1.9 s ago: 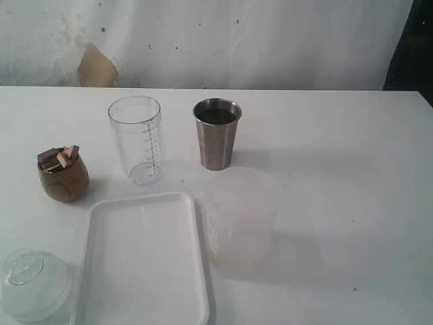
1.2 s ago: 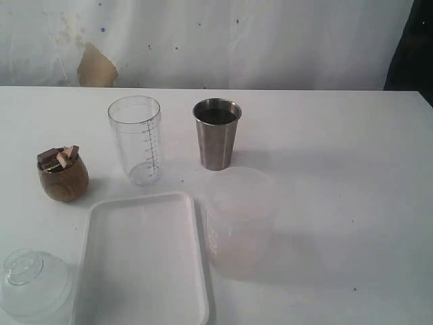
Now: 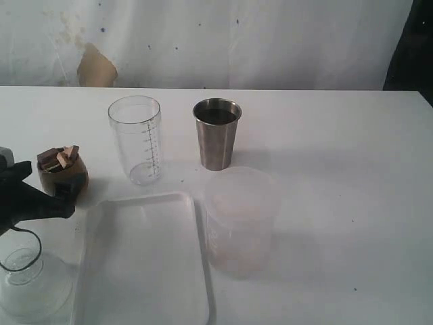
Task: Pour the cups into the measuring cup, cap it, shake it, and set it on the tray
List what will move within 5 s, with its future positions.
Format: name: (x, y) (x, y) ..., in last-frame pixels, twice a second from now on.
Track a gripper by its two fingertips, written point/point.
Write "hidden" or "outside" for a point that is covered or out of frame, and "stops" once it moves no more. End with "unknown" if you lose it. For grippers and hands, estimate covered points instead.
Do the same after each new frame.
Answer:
wooden cup: (64, 177) (63, 177) (61, 175) (39, 160) (18, 105) (49, 88) hidden hidden hidden (87, 60) (82, 59)
brown solid pieces: (59, 160) (59, 160) (57, 159) (35, 142) (15, 87) (63, 67) (99, 105) (135, 143) (147, 161) (142, 167) (142, 165)
robot's left gripper: (36, 165)/(87, 176) (51, 162)/(98, 171) (52, 162)/(96, 169) (34, 151)/(76, 155) (5, 101)/(54, 106) (38, 72)/(83, 92) (67, 71)/(99, 108) (79, 47)/(102, 93) (91, 53)/(101, 101) (102, 36)/(99, 85) (103, 41)/(88, 86)

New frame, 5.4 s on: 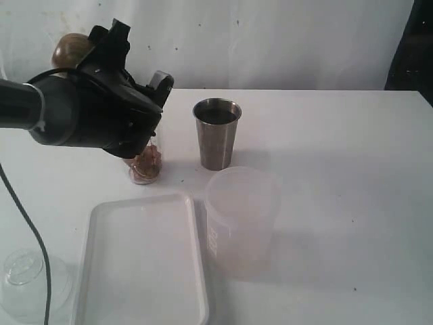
wooden cup: (78, 59) (81, 59) (73, 57) (30, 57) (27, 84) (43, 114) (58, 144) (68, 162) stops
robot's left gripper: (100, 39)/(83, 83) (114, 40)/(87, 80) (96, 33)/(90, 81) (11, 35)/(60, 62) (13, 73)/(54, 82) (52, 118)/(85, 129) (70, 143)/(97, 158) (62, 132)/(98, 144) (5, 115)/(5, 115) outside outside

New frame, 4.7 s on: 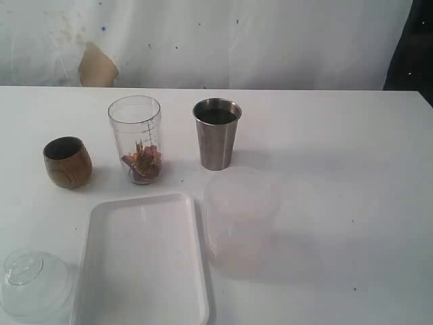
robot's right gripper: outside outside outside outside outside outside outside outside (428, 42)/(428, 42) (301, 103)/(301, 103) (293, 136)/(293, 136)

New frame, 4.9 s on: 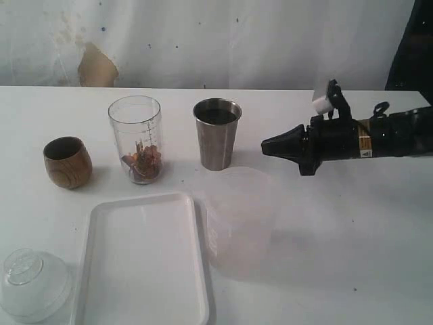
steel cup: (216, 133) (216, 133) (211, 133) (208, 132) (208, 126) (212, 111) (208, 90) (190, 97) (177, 93) (174, 75) (174, 72)
robot's right gripper: (294, 135)/(294, 135) (274, 143)/(284, 131) (248, 130)/(267, 114) (233, 125)/(253, 110) (225, 126)/(245, 113) (226, 117)/(247, 106) (229, 86)/(254, 74) (207, 89)/(234, 67) (209, 92)/(232, 62) (211, 76)/(232, 41) (215, 74)/(232, 36)

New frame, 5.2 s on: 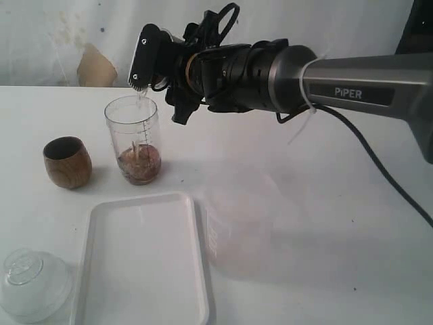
steel cup: (174, 71) (175, 69) (175, 66) (181, 61) (220, 66) (234, 106) (228, 142) (225, 147) (223, 148) (223, 148) (227, 146)
robot's right gripper: (217, 72)/(232, 33) (218, 69)/(231, 29) (219, 67)/(232, 27) (199, 68)/(226, 38) (236, 53)/(269, 46) (250, 104)/(263, 87) (245, 143)/(256, 124) (242, 149)/(251, 129) (240, 148)/(250, 130) (241, 156)/(253, 138) (263, 136)/(276, 123)

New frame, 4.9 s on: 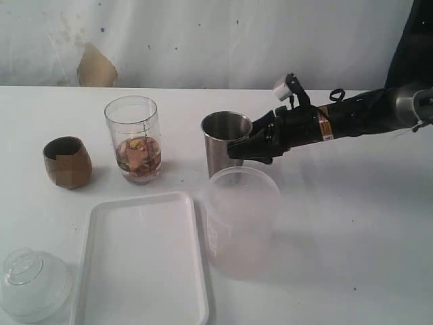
robot's left gripper: outside outside outside outside outside outside outside outside outside (17, 235)/(23, 239) (3, 230)/(47, 259)
robot's right gripper: (258, 139)/(270, 124) (277, 134)/(288, 127) (286, 120)/(295, 117) (336, 103)/(336, 103) outside (406, 99)/(406, 99) outside outside outside outside outside

